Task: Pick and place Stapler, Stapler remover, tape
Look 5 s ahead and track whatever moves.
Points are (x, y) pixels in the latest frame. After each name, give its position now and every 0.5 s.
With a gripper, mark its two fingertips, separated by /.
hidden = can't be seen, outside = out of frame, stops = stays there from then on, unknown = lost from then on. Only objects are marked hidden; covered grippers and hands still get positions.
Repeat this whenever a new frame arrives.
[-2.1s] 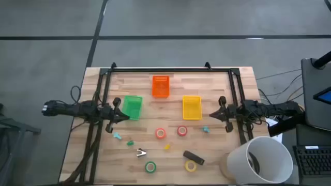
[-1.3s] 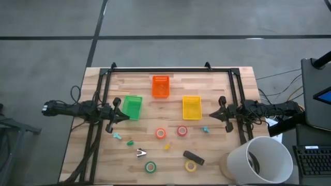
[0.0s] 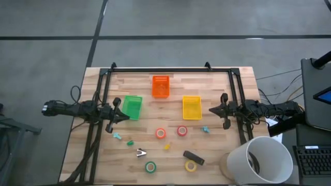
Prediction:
small light blue plastic piece: (205, 129) (205, 129) (205, 129) (205, 129) (205, 129) (205, 129) (205, 129) (202, 125) (198, 119) (195, 113) (193, 112)
robot's right gripper: (209, 110)/(209, 110) (210, 111)/(210, 111) (208, 127)/(208, 127) (207, 131)/(207, 129) (208, 132)/(209, 129) (208, 130)/(209, 128) (207, 129)/(207, 126) (204, 128)/(205, 127) (201, 129)/(201, 128) (195, 116)/(195, 116) (194, 112)/(194, 112)

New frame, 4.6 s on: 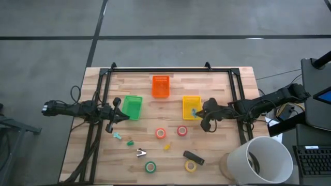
robot's right gripper: (195, 114)/(195, 114) (193, 112)/(193, 112) (192, 113)/(192, 113) (192, 112)/(192, 112) (191, 113)/(192, 111) (183, 123)/(183, 119) (179, 135)/(179, 131) (181, 136)/(181, 133) (181, 137)/(181, 134) (181, 136)/(181, 135) (173, 136)/(173, 134)

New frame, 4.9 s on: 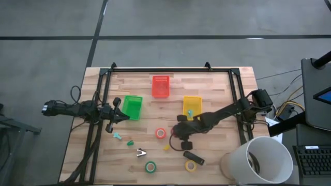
red tape roll: (176, 131) hidden hidden hidden (162, 87) (161, 88) (160, 88) hidden hidden (160, 92) (160, 93)
robot's right gripper: (175, 137)/(175, 135) (165, 126)/(165, 125) (161, 104)/(161, 102) (157, 89)/(158, 88) (158, 90)/(159, 89) (159, 92)/(159, 91) (157, 87)/(158, 86) (157, 92)/(158, 91) (159, 93)/(160, 92) (157, 95)/(160, 92) (156, 103)/(158, 99)

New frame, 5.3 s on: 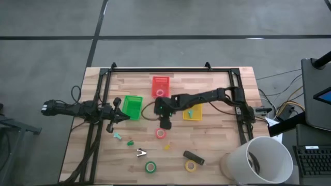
orange tape roll: (160, 133) (160, 133) (160, 133) (161, 130) (161, 90) (161, 81) (160, 82) (160, 82) (160, 83) (160, 83) hidden
robot's right gripper: (159, 119)/(159, 115) (160, 129)/(160, 124) (160, 131)/(160, 127) (160, 126)/(160, 125) (159, 92)/(159, 91) (159, 80)/(159, 79) (161, 81)/(161, 80) (162, 79)/(163, 78) (162, 80)/(164, 78) (160, 85)/(161, 83) (154, 108)/(154, 107)

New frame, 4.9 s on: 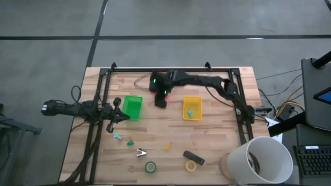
robot's right gripper: (155, 101)/(155, 99) (154, 134)/(154, 134) (153, 150)/(153, 150) (153, 166)/(152, 162) (152, 164)/(151, 157) (150, 165)/(149, 158) (150, 165)/(150, 160) (152, 161)/(152, 161) (153, 154)/(153, 153) (156, 138)/(156, 137) (158, 110)/(158, 109)

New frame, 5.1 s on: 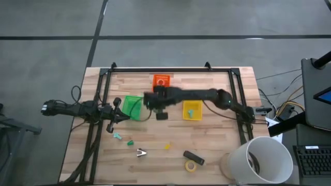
green tape roll: (157, 107) (161, 83) (160, 86) (161, 88) (161, 90) hidden hidden hidden (162, 91) stops
robot's right gripper: (157, 104)/(157, 103) (162, 80)/(162, 79) (159, 83)/(160, 83) (163, 86)/(163, 85) (163, 89)/(163, 88) (160, 90)/(161, 85) (154, 97)/(154, 91) (156, 119)/(155, 112) (163, 137)/(160, 129) (170, 146)/(167, 138) (183, 153)/(180, 146)

